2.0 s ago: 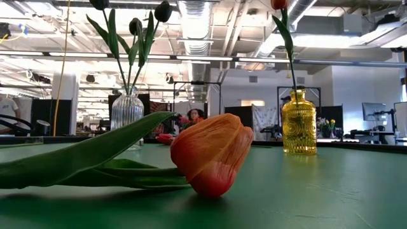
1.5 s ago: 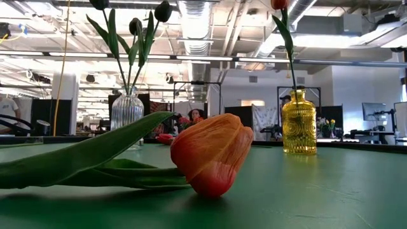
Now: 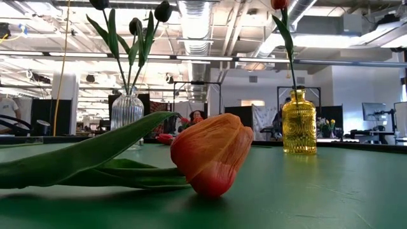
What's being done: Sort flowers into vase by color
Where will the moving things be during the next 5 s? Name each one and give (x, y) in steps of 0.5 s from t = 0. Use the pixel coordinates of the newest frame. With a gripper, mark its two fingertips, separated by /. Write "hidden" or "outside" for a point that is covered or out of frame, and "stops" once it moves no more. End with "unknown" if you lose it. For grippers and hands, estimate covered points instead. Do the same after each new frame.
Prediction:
orange tulip with green stem: hidden hidden hidden hidden (292, 35) (293, 39) (292, 44) (292, 48) (282, 59) stops
robot's right gripper: outside outside outside outside (287, 34)/(287, 35) (288, 42)/(288, 42) (286, 58)/(286, 58) (288, 62)/(288, 64) (290, 66)/(294, 74) (297, 59)/(298, 71) (308, 31)/(303, 49)

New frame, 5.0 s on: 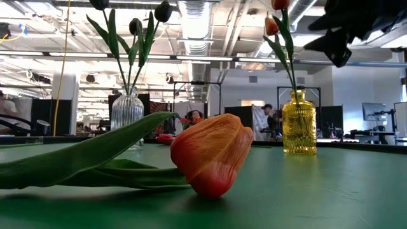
orange-red tulip with green stem: (130, 158) (130, 158) (130, 158) (130, 157) (108, 99) (76, 14) hidden (195, 8) (197, 9) (196, 8) hidden
robot's left gripper: outside outside outside outside (7, 112)/(6, 112) outside outside outside outside outside outside
robot's right gripper: (308, 31)/(303, 49) (326, 34)/(316, 53) (335, 38)/(322, 57) (342, 44)/(328, 62) (338, 36)/(324, 56) outside/(313, 15) outside outside outside outside outside

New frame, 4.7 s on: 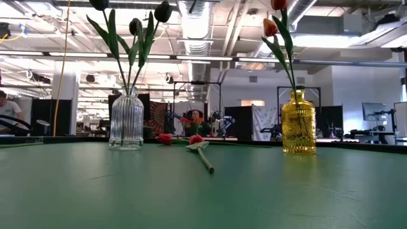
orange-red tulip with green stem: (193, 6) hidden (327, 36) (315, 39) (305, 38) (299, 38) (298, 44) (299, 52) (299, 56) stops
robot's right gripper: outside outside outside (312, 23)/(313, 23) (301, 30)/(301, 31) (295, 40)/(295, 40) (297, 65)/(297, 66) (298, 80)/(298, 80) (297, 81)/(301, 85) (308, 73)/(313, 80) (327, 44)/(328, 62)

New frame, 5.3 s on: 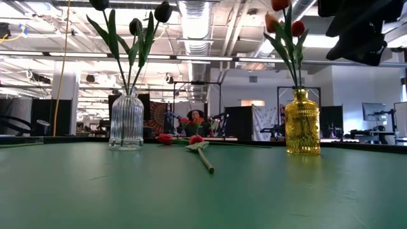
red rose with green stem: (200, 150) (200, 150) (200, 150) (198, 145) (196, 137) (193, 129) hidden hidden hidden hidden hidden
robot's right gripper: (330, 37)/(331, 59) (276, 72)/(285, 93) (192, 126)/(209, 136) (187, 141)/(204, 145) (187, 170)/(205, 173) (206, 154)/(208, 154) (213, 75)/(214, 75) outside outside outside outside

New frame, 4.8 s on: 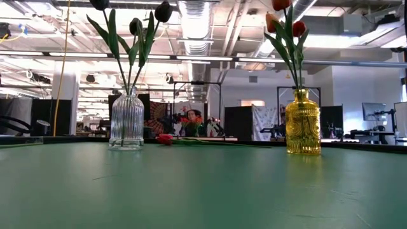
robot's left gripper: outside outside outside outside outside outside outside (57, 48)/(33, 40) (8, 113)/outside (7, 136)/outside outside

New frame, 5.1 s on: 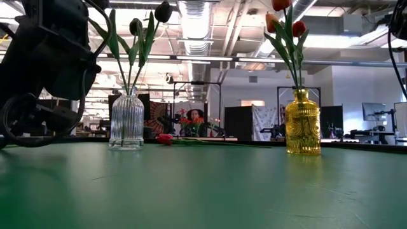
red rose with green stem: (19, 146) (29, 105) (39, 65) (64, 130) (38, 149) (45, 149) (43, 149) (39, 149) (68, 104) (111, 37) hidden
robot's left gripper: outside outside (32, 106)/(32, 106) (53, 37)/(53, 37) outside (35, 107)/outside (50, 158)/(7, 162) outside outside (108, 9)/(108, 9) outside

